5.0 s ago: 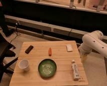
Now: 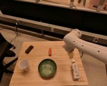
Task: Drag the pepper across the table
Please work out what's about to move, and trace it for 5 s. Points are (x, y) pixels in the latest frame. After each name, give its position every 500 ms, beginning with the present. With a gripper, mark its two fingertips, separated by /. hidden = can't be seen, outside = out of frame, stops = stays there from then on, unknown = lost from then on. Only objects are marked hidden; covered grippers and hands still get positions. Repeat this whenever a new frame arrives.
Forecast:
robot's right gripper: (70, 59)/(63, 48) (68, 57)/(60, 48) (66, 57)/(58, 48) (64, 56)/(56, 48) (63, 56)/(54, 49) (62, 56)/(52, 50) (60, 56)/(51, 50) (59, 56)/(49, 51) (57, 56)/(47, 51) (56, 57)/(47, 52) (55, 57)/(46, 52)

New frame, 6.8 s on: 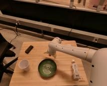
robot's right gripper: (54, 58)/(45, 54) (55, 54)/(45, 51) (55, 53)/(45, 51) (55, 53)/(45, 52) (52, 54)/(48, 53) (51, 54)/(49, 53) stops

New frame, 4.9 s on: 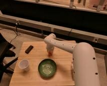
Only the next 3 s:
red pepper: (50, 52) (50, 52) (49, 52) (49, 53) (49, 53) (48, 53) (47, 54)
robot's right gripper: (51, 54)/(49, 53) (51, 54)/(49, 54) (50, 54)/(48, 54) (50, 55)/(48, 54) (49, 55)/(47, 54) (49, 55)/(46, 55) (47, 55)/(45, 55)

